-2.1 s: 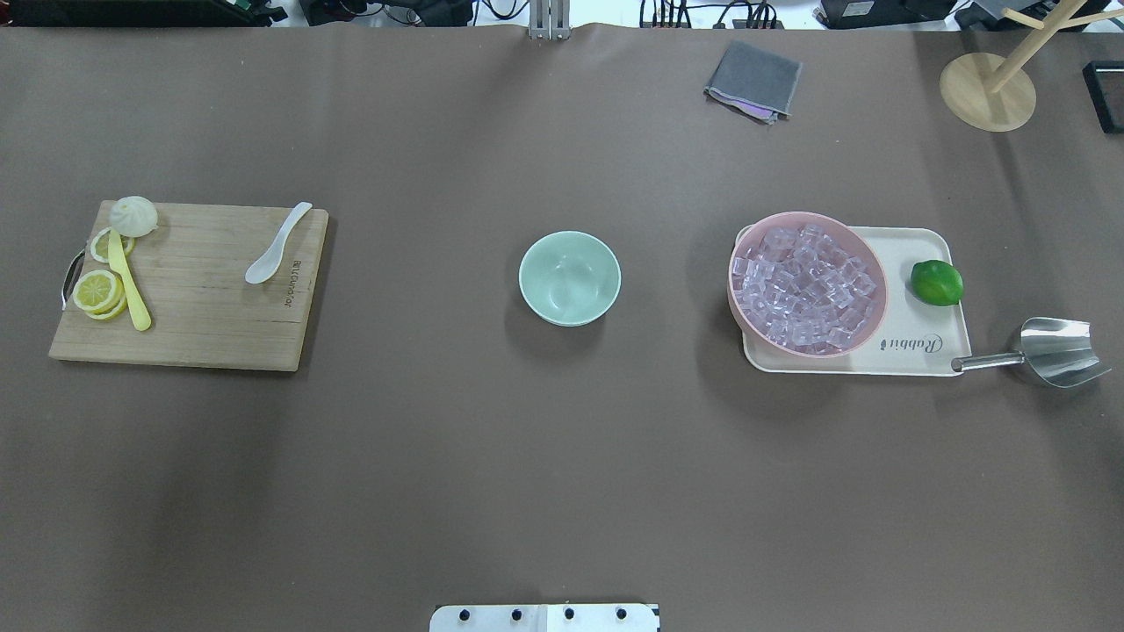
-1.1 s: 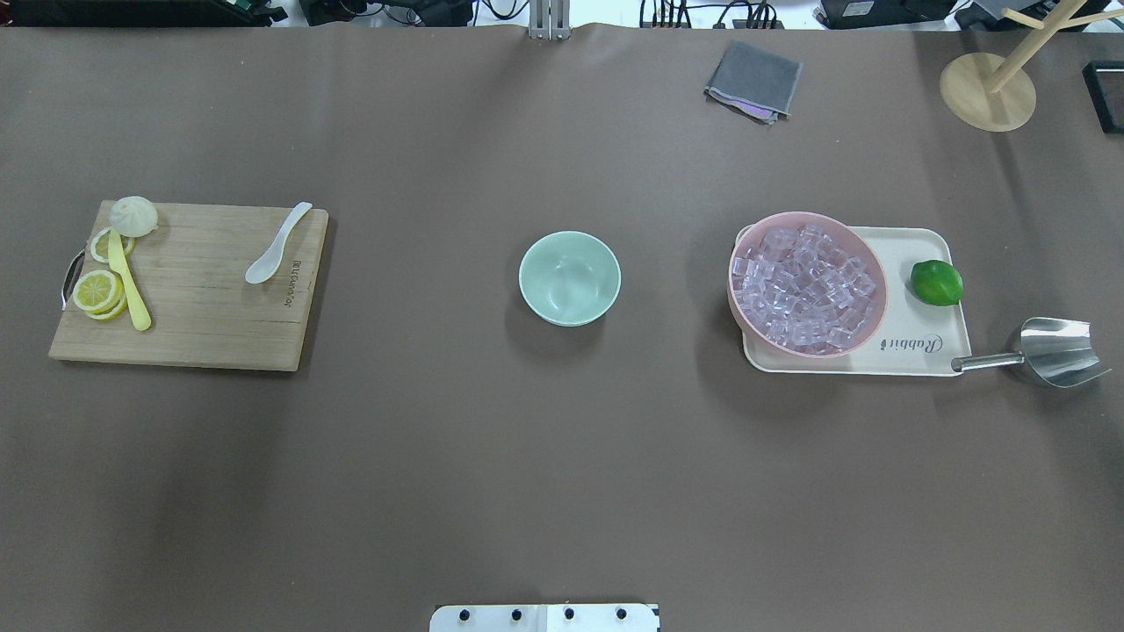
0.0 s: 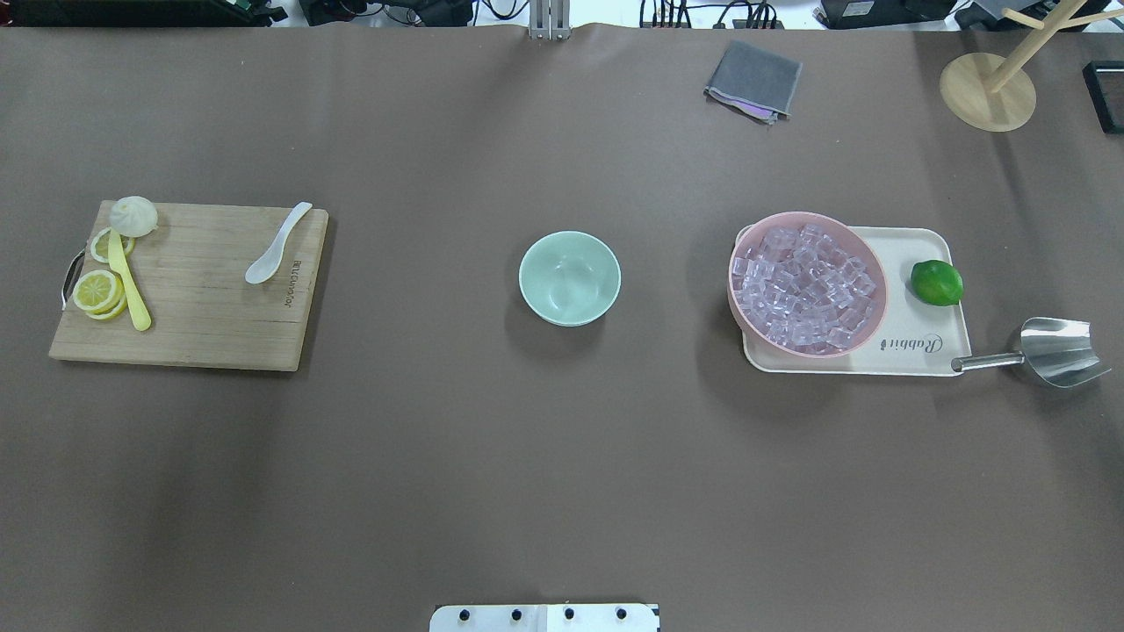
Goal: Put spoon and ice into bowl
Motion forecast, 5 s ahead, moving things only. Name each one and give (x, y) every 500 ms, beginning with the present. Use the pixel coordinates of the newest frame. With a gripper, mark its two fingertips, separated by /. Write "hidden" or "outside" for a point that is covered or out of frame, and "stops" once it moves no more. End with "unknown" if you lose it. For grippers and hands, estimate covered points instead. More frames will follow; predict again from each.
robot's left gripper: outside outside outside outside outside outside/(43, 158) (131, 168)/(193, 178) (234, 195)/(292, 200) (274, 222)/(325, 230) stops
robot's right gripper: outside outside outside outside outside outside (1081, 161)/outside (1058, 162)/(1122, 152) (1037, 165)/(1101, 155) (1021, 166)/(1085, 156) (1017, 168)/(1080, 157)

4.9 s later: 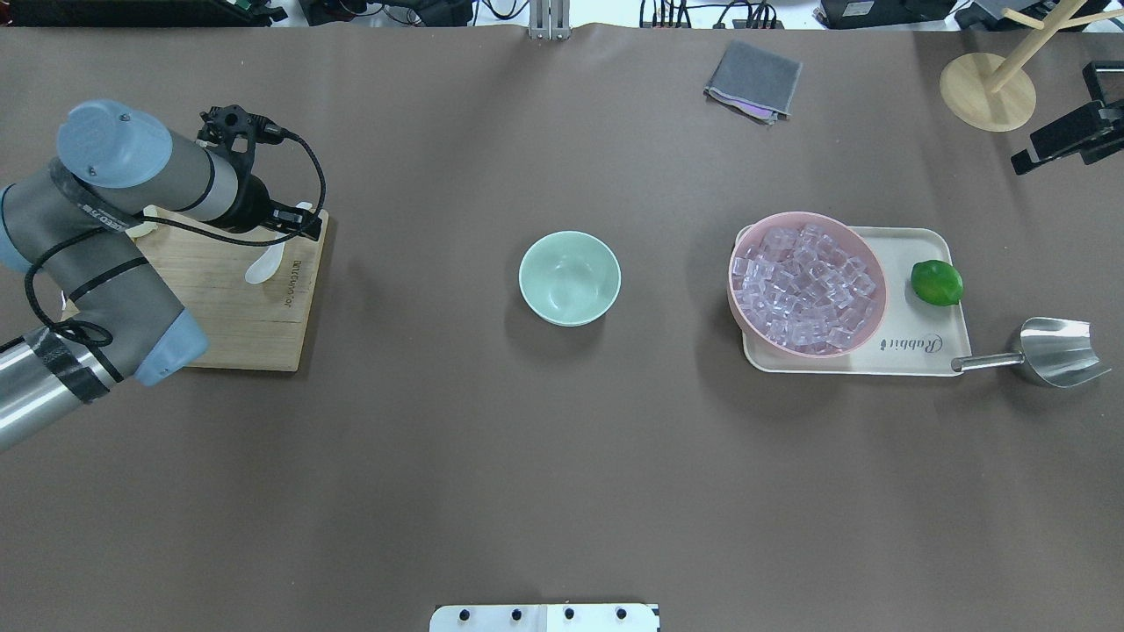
white ceramic spoon: (278, 244) (278, 244) (278, 244) (277, 237) (276, 223) (292, 190) (324, 169) (328, 165) (332, 170) stops
robot's left gripper: (279, 225)/(319, 235) (277, 221)/(314, 232) (280, 224)/(310, 234) (287, 228)/(301, 233) (288, 209)/(298, 212) (306, 171)/(316, 172) (333, 152)/(344, 152) (336, 149)/(347, 149) (341, 155)/(352, 155) stops
robot's right gripper: (1017, 167)/(1081, 157) (1016, 169)/(1079, 158) (1015, 169)/(1079, 159) (1016, 170)/(1079, 160) (1014, 167)/(1077, 157) (980, 162)/(1043, 150) (875, 229)/(930, 206) (798, 280)/(847, 251) (778, 282)/(825, 255) (762, 291)/(805, 266) (762, 296)/(804, 272)

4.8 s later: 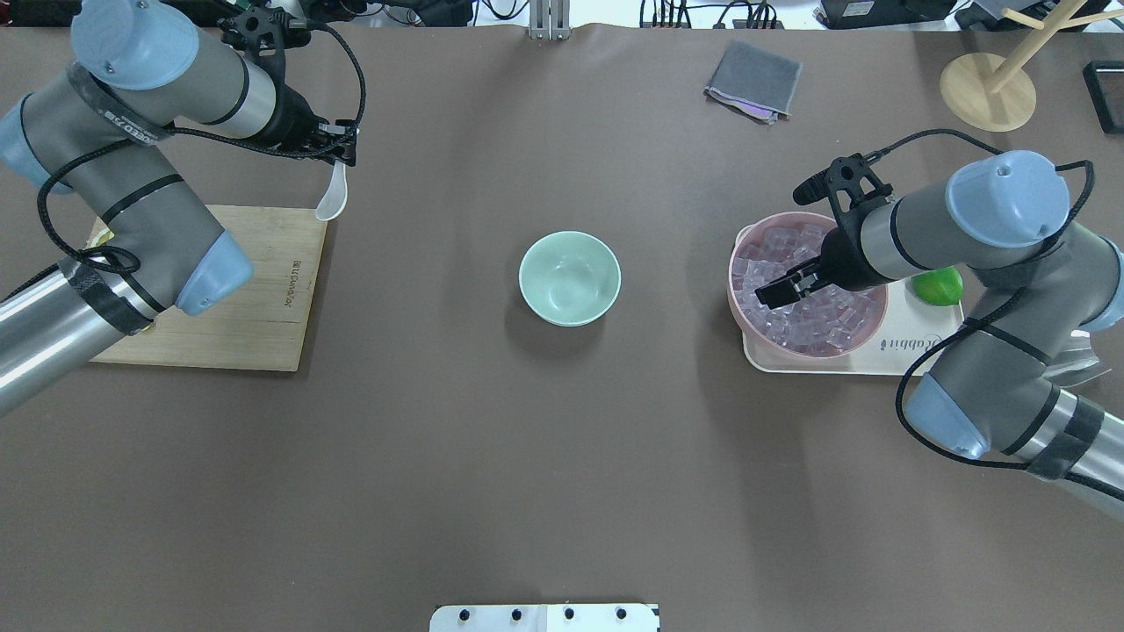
robot's right gripper: (761, 295)/(803, 270) (764, 296)/(802, 275) (767, 295)/(796, 281) (770, 296)/(796, 283) (780, 293)/(789, 289) (782, 292)/(788, 289) (772, 296)/(800, 282) (781, 299)/(807, 286) (790, 305)/(817, 293) (789, 307)/(815, 295) (791, 305)/(809, 297)

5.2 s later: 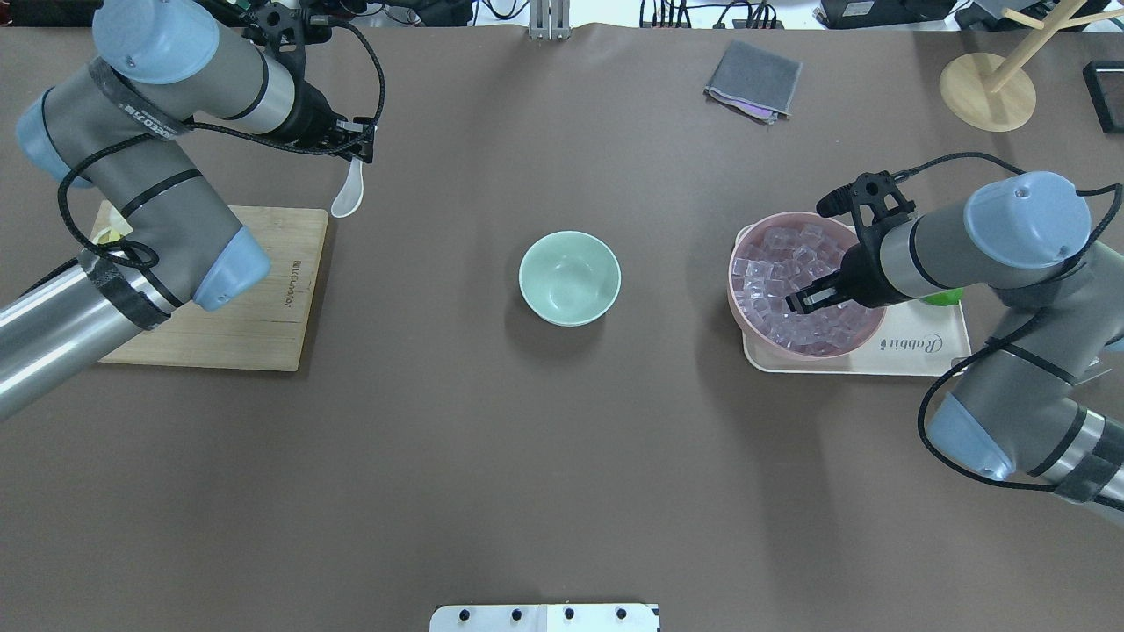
white ceramic spoon: (349, 170) (429, 193) (508, 215) (568, 235) (569, 247) (570, 259) (571, 265) stops
clear ice cube: (794, 307) (787, 287) (781, 266) (763, 251) (709, 250) (656, 250) (566, 259) (547, 285) stops
robot's left gripper: (362, 156)/(372, 156) (437, 182)/(448, 180) (543, 218)/(555, 216) (566, 214)/(577, 212) (556, 222)/(582, 218) (452, 166)/(511, 159) (361, 134)/(418, 136) (350, 134)/(406, 137) (324, 119)/(381, 121) (158, 60)/(218, 63) outside
robot's right gripper: (792, 302)/(807, 295) (791, 270)/(808, 265) (769, 251)/(787, 246) (764, 247)/(782, 244) (749, 247)/(768, 244) (683, 243)/(702, 240) (581, 257)/(600, 255) (549, 270)/(570, 268) (537, 238)/(605, 237) (690, 213)/(763, 204) (995, 221)/(1068, 194)

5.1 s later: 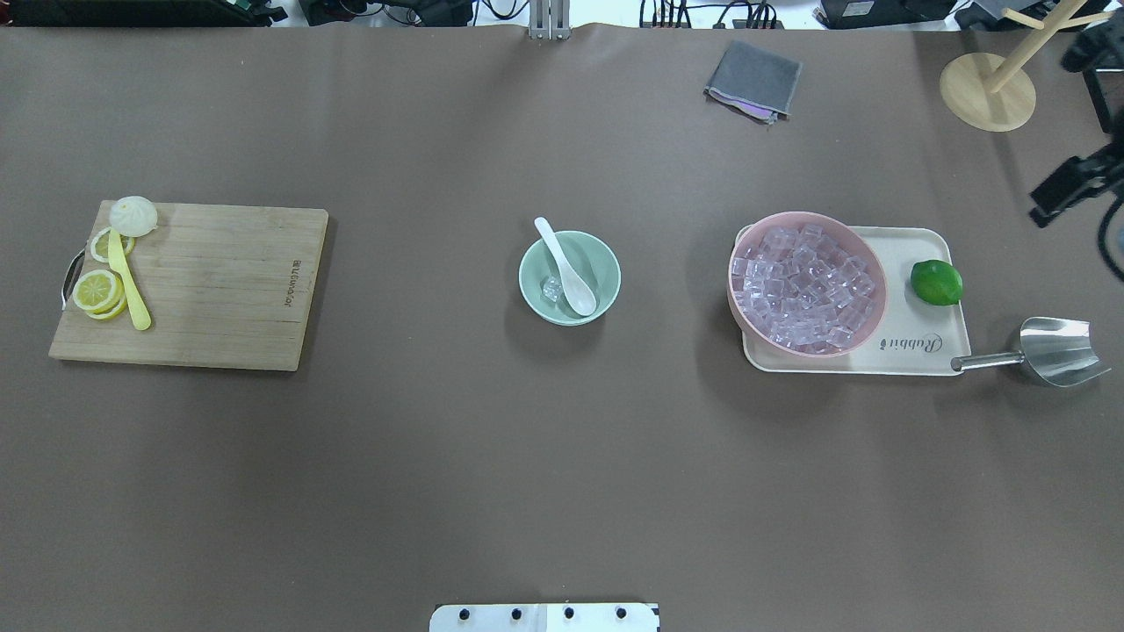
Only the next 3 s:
robot's right gripper: (1041, 222)/(1113, 194) outside outside outside outside stops

